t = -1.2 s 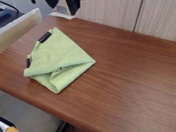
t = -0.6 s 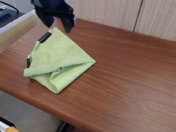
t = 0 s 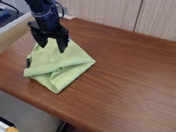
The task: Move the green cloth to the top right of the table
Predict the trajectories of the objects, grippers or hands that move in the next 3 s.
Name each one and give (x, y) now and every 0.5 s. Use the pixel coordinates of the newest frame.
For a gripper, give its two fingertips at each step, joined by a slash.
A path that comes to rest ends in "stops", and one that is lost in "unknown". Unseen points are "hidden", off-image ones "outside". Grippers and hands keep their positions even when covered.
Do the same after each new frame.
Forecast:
green cloth: (57, 61) (58, 61) (58, 61) (90, 62) (112, 63) (117, 66) (117, 66)
black robot gripper: (43, 47)/(62, 53) (43, 58)/(62, 64) (45, 64)/(64, 69) (77, 61)/(95, 69) (98, 60)/(116, 70) (104, 57)/(123, 67) (109, 43)/(128, 53)

